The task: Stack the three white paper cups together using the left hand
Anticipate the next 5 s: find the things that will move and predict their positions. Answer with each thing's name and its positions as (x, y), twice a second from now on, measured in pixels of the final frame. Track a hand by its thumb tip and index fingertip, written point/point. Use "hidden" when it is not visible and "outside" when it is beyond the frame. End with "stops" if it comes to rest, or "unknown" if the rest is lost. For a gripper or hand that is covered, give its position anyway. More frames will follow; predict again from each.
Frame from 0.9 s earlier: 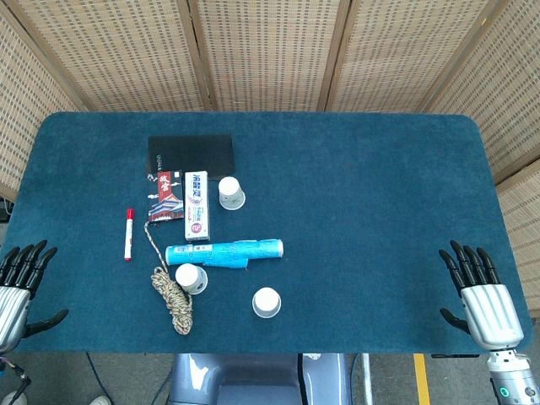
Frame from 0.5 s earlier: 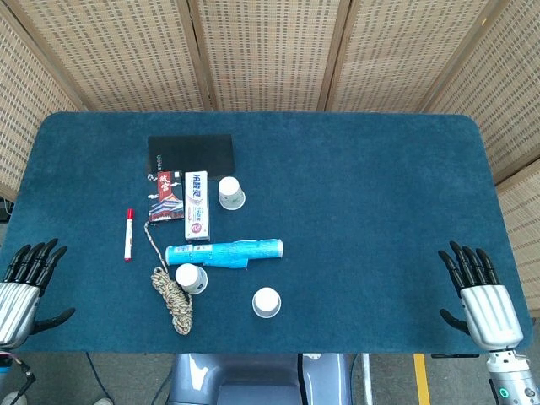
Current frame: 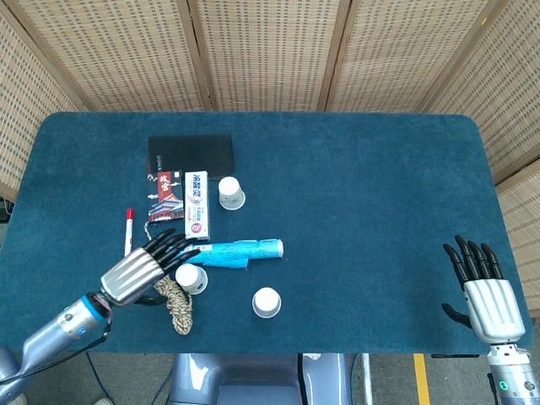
white paper cup: (267, 302) (267, 302) (269, 303) (267, 294) (198, 268) (181, 268) (187, 271) (190, 276) stops
left robot hand: (166, 299)/(200, 251) (228, 305)/(275, 281) (253, 305)/(289, 288) (252, 298)/(286, 279) (183, 275)/(210, 250) (167, 276)/(191, 250) (172, 279)/(197, 249) (175, 274)/(206, 232) (198, 238)/(223, 196) (220, 210)/(238, 173) (230, 204)/(242, 177)
right robot hand: (442, 305)/(444, 245) (451, 298)/(457, 237) (461, 294)/(471, 234) (460, 296)/(470, 235) (454, 300)/(460, 239) (450, 303)/(455, 242) (450, 303)/(455, 242) (451, 303)/(455, 243) (453, 300)/(459, 240) (459, 297)/(467, 236) (463, 294)/(473, 234)

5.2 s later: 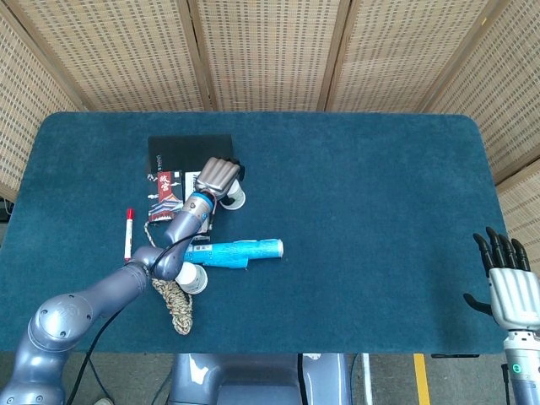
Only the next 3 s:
white paper cup: (231, 193) (232, 192) (240, 193) (217, 223) (185, 268) (186, 274) (188, 275)
left robot hand: (232, 201)/(242, 178) (234, 198)/(241, 180) (239, 198)/(248, 180) (213, 229)/(226, 212) (177, 275)/(194, 259) (178, 281)/(195, 267) (165, 289)/(209, 244)

